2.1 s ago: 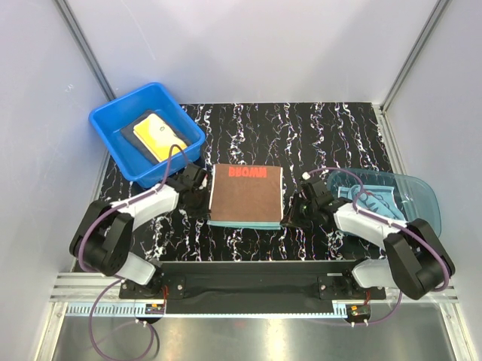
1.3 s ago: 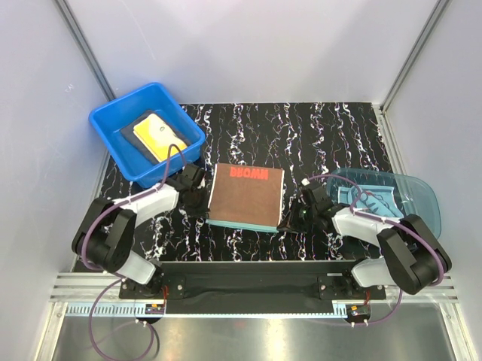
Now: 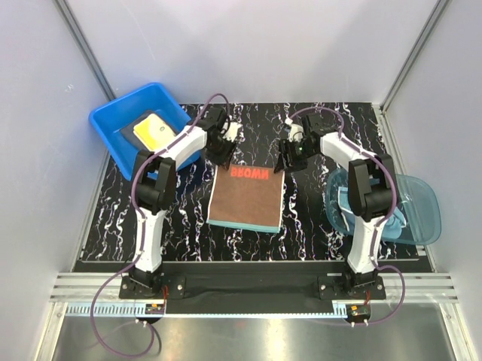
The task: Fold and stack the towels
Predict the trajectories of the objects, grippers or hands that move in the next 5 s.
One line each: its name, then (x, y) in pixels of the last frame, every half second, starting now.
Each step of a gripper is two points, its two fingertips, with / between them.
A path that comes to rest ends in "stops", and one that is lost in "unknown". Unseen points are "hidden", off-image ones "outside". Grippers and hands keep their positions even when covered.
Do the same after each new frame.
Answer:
brown towel: (246, 198) (246, 198) (246, 198) (246, 198) (252, 193) (260, 187) (260, 186) (261, 184) (261, 184) (260, 183) (258, 180)
robot's left gripper: (220, 165)/(227, 168) (218, 159)/(225, 163) (218, 160)/(223, 164) (218, 163)/(219, 164) (224, 158)/(224, 158) (225, 148)/(226, 148) (224, 150)/(230, 154) (223, 154)/(230, 158) (224, 157)/(226, 159) (226, 159)/(226, 159) (225, 147)/(225, 147)
robot's right gripper: (275, 172)/(285, 172) (278, 176)/(285, 174) (280, 175)/(283, 174) (279, 172)/(281, 172) (288, 164)/(288, 164) (291, 161)/(291, 161) (288, 154)/(288, 154) (286, 155)/(286, 155) (286, 155)/(286, 155) (286, 155)/(286, 155) (289, 153)/(289, 153)

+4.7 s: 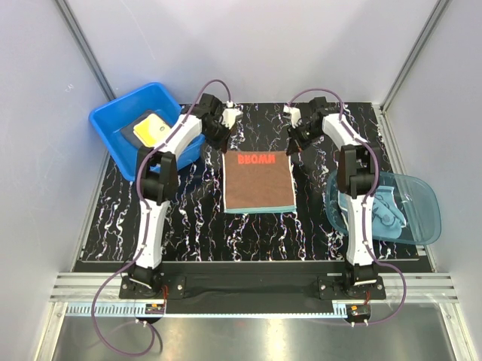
brown towel: (259, 182) (258, 179) (258, 182) (258, 191) (258, 193) (258, 195) (258, 196) (258, 196) (258, 195) (259, 195) (254, 196)
robot's left gripper: (225, 152)/(225, 152) (225, 148)/(225, 148) (224, 158)/(224, 158) (223, 177)/(223, 177) (221, 188)/(221, 188) (222, 197)/(224, 198) (225, 191)/(229, 193) (215, 196)/(223, 197) (219, 195)/(229, 196) (221, 197)/(231, 197) (227, 200)/(227, 200)
robot's right gripper: (287, 154)/(287, 154) (290, 150)/(290, 150) (293, 161)/(293, 161) (292, 180)/(292, 180) (292, 192)/(292, 192) (293, 201)/(296, 199) (287, 187)/(290, 186) (290, 197)/(291, 197) (286, 187)/(288, 187) (283, 173)/(291, 173) (279, 169)/(299, 170)

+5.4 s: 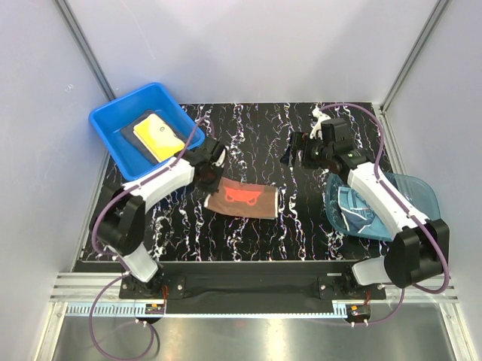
brown towel: (242, 200) (200, 173) (172, 153) (164, 144) (157, 139) stops
blue HELLO towel: (371, 211) (371, 211) (371, 211) (371, 211) (371, 211) (372, 211) (372, 209) (367, 184) (333, 162) (273, 214) (268, 228)
robot's left gripper: (213, 193)/(213, 193) (173, 155)/(173, 155) (150, 124)/(150, 124) (140, 121)/(140, 121) (136, 107)/(160, 114) (181, 101)/(208, 108) (198, 129)/(221, 136) (196, 127)/(220, 134) (190, 137)/(215, 142) (184, 153)/(209, 158) (226, 166)/(241, 177)
robot's right gripper: (282, 161)/(303, 162) (281, 160)/(302, 162) (276, 159)/(295, 161) (271, 141)/(291, 141) (274, 142)/(294, 144) (346, 159)/(368, 173) (375, 197)/(387, 217) (389, 180)/(389, 180) (323, 121)/(323, 121) (244, 220)/(251, 219) (306, 151)/(322, 158)

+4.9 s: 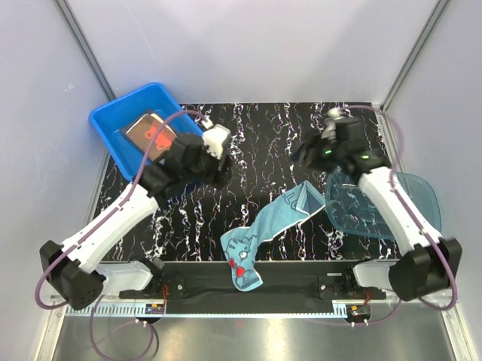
blue HELLO towel: (268, 228) (268, 228) (268, 228) (268, 228) (268, 226) (262, 224) (257, 222) stops
robot's left gripper: (214, 164)/(232, 175) (279, 193)/(289, 200) (296, 201)/(307, 208) (296, 205)/(306, 211) (288, 203)/(288, 203) (243, 180)/(243, 180) (238, 177)/(238, 177) stops
robot's right gripper: (291, 160)/(307, 165) (339, 138)/(354, 149) (334, 143)/(348, 153) (333, 142)/(347, 152) (320, 150)/(334, 157) (292, 162)/(303, 164) (287, 175)/(295, 174) (287, 178)/(295, 176) (287, 177)/(294, 175) (285, 175)/(293, 172) (290, 177)/(290, 177)

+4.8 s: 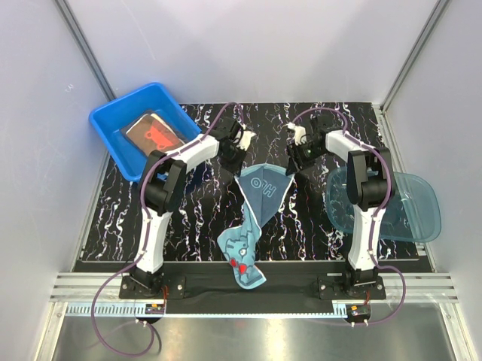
blue HELLO towel: (256, 219) (263, 194) (277, 140) (288, 170) (275, 187) (265, 169) (270, 160) (276, 170) (274, 191) (264, 181) (260, 175)
robot's left gripper: (239, 175)/(239, 175) (240, 168)/(240, 168) (241, 116)/(241, 116) (241, 154)/(241, 154) (227, 111)/(227, 111) (234, 113)/(234, 113) (230, 110)/(230, 110) (225, 138)/(225, 138) (229, 128)/(229, 128) (233, 113)/(233, 113) (238, 109)/(238, 109)
robot's right gripper: (287, 175)/(293, 172) (297, 171)/(297, 171) (325, 104)/(325, 104) (343, 147)/(343, 147) (317, 110)/(317, 110) (298, 108)/(298, 108) (301, 103)/(301, 103) (334, 135)/(334, 135) (328, 119)/(328, 119) (299, 114)/(299, 114) (298, 112)/(298, 112)

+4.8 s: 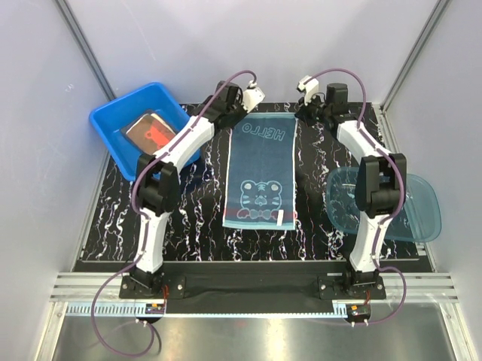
blue HELLO towel: (261, 171) (260, 179) (260, 186) (260, 195) (260, 197) stops
robot's left gripper: (235, 116)/(235, 116) (237, 116)/(237, 116) (228, 146)/(228, 146) (227, 176)/(227, 176) (230, 194)/(230, 194) (228, 199)/(228, 199) (228, 205)/(228, 206) (218, 207)/(228, 214) (217, 213)/(226, 214) (217, 215)/(225, 215) (222, 215)/(222, 215)
robot's right gripper: (297, 115)/(297, 115) (298, 115)/(298, 115) (293, 145)/(293, 145) (293, 180)/(293, 180) (297, 191)/(297, 191) (294, 199)/(294, 199) (294, 210)/(296, 210) (293, 214)/(300, 215) (294, 218)/(297, 219) (292, 223)/(294, 224) (294, 223)/(294, 223)

